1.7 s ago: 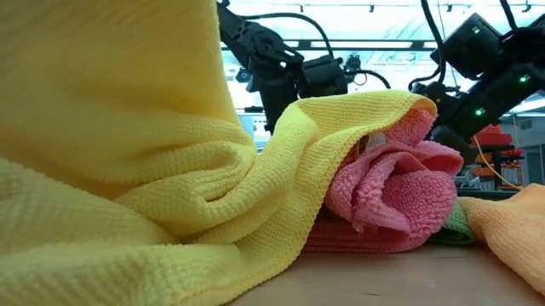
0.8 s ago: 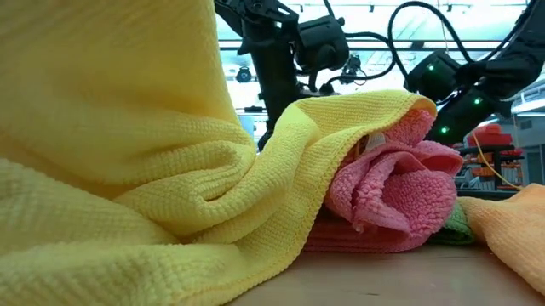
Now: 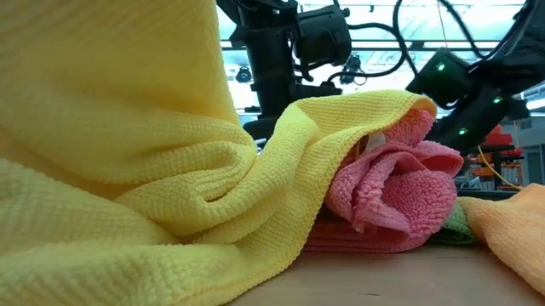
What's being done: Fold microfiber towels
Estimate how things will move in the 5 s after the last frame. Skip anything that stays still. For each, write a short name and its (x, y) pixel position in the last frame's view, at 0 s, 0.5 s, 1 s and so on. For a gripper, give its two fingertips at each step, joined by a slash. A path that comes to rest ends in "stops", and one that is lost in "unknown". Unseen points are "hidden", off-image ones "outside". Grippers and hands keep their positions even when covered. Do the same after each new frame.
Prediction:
pink microfiber towel: hidden hidden hidden hidden hidden hidden (394, 183) (399, 179) (387, 189) (383, 194) (383, 194)
robot's left gripper: (303, 178)/(298, 184) (292, 182)/(285, 187) (289, 183)/(283, 188) (286, 184)/(280, 188) (286, 184)/(280, 188) (292, 178)/(286, 182) (306, 173)/(302, 176) stops
robot's right gripper: (399, 209)/(398, 207) (405, 161)/(396, 158) (425, 206)/(402, 189) (431, 196)/(405, 180) (433, 212)/(406, 193) (414, 210)/(412, 209) (443, 167)/(441, 167) (452, 152)/(451, 152) (411, 168)/(411, 168) (407, 188)/(402, 186) (392, 157)/(384, 156)

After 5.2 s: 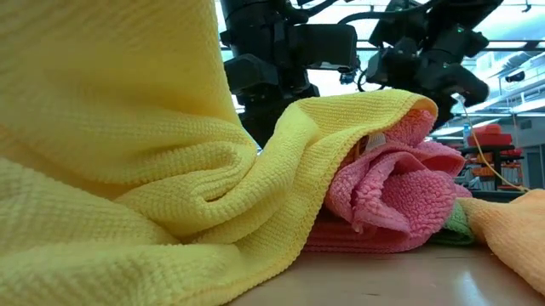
pink microfiber towel: (383, 194) (383, 194) (383, 194) (383, 194) (383, 194) (383, 194) (385, 192) (392, 183) (393, 181) stops
robot's left gripper: (298, 176)/(295, 178) (295, 177)/(293, 178) (294, 177)/(293, 178) (290, 178)/(289, 179) (290, 178)/(288, 179) (287, 178)/(285, 179) (269, 181)/(268, 182) (269, 181)/(268, 181) (286, 179)/(285, 180) (357, 161)/(358, 160) (362, 180)/(363, 180)
robot's right gripper: (396, 153)/(383, 156) (422, 139)/(407, 145) (375, 183)/(368, 181) (363, 192)/(360, 189) (376, 174)/(375, 172) (400, 206)/(396, 208) (405, 205)/(404, 206) (401, 164)/(401, 164) (408, 170)/(408, 170) (406, 170)/(406, 170) (416, 173)/(416, 173)

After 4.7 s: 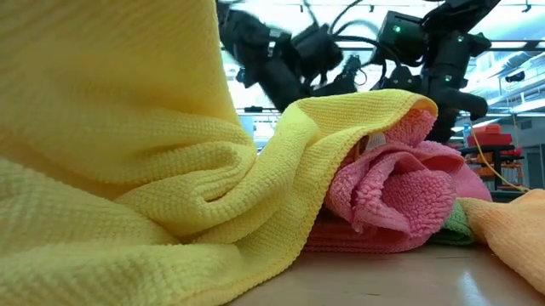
pink microfiber towel: (397, 181) (398, 181) (397, 181) (394, 181) (390, 181) (387, 181) hidden (272, 95) hidden hidden hidden
robot's left gripper: (355, 174)/(356, 175) (363, 179)/(366, 178) (370, 149)/(377, 142) (377, 171)/(388, 170) (374, 179)/(379, 179) (372, 182)/(372, 182) (337, 141)/(337, 141) (287, 79)/(288, 77) (157, 82)/(156, 80) (144, 109)/(142, 109) (175, 104)/(174, 103)
robot's right gripper: (412, 173)/(412, 173) (416, 173)/(416, 173) (410, 171)/(410, 171) (401, 168)/(401, 168) (393, 165)/(393, 165) (394, 156)/(388, 156) (407, 116)/(402, 120) (410, 126)/(408, 129) (406, 122)/(403, 126) (405, 122)/(403, 125) (402, 120)/(400, 123)

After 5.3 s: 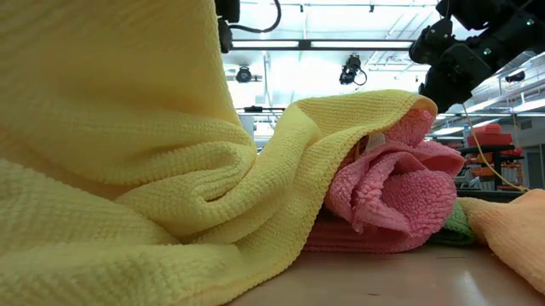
robot's left gripper: (187, 109)/(186, 108) (162, 132)/(161, 132) (169, 140)/(168, 140) (162, 155)/(157, 154) (178, 151)/(160, 152) (187, 119)/(176, 115) (187, 151)/(177, 147) (162, 176)/(154, 173) (175, 134)/(167, 132) (284, 89)/(283, 87) (322, 64)/(322, 64)
robot's right gripper: (401, 120)/(399, 123) (401, 119)/(399, 122) (400, 126)/(398, 128) (396, 128)/(395, 131) (396, 128)/(394, 130) (396, 128)/(394, 130) (397, 127)/(395, 130) (397, 127)/(395, 130) (397, 127)/(395, 129) (391, 120)/(389, 123) outside/(351, 2)

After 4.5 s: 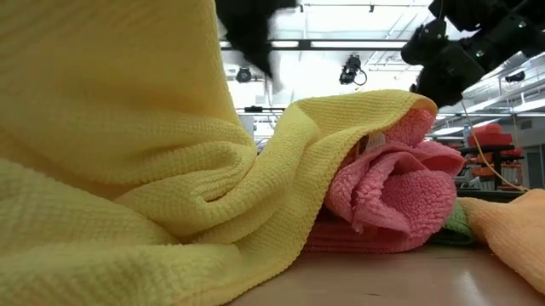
orange microfiber towel: (516, 229) (516, 229) (516, 229) (516, 229) (516, 229) (516, 229) (516, 229) (516, 229) (512, 226) (502, 218) (492, 210)
robot's left gripper: (284, 89)/(283, 87) (322, 64)/(322, 64) (301, 102)/(300, 103) (321, 92)/(321, 92) (320, 94)/(320, 94) (323, 91)/(323, 90) (318, 97)/(318, 97) (316, 99)/(316, 99) (315, 100)/(315, 100) stops
robot's right gripper: (391, 120)/(389, 123) outside/(351, 2) outside/(334, 8) (330, 20)/(325, 28) (326, 23)/(321, 31) (324, 29)/(319, 37) (363, 65)/(358, 72) (484, 143)/(471, 145) (503, 183)/(481, 182) (517, 219)/(496, 213) (419, 188)/(416, 178)

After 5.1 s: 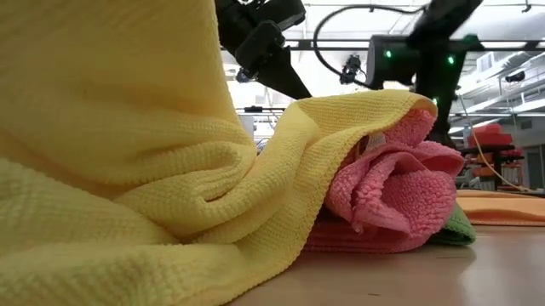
robot's right gripper: (416, 175)/(414, 167) (434, 189)/(431, 182) (451, 188)/(451, 180) (419, 187)/(418, 185) (436, 197)/(438, 194) (455, 190)/(457, 185) (416, 180)/(417, 175) (420, 190)/(420, 185) (435, 199)/(434, 192) (438, 198)/(438, 192) (456, 185)/(456, 184)

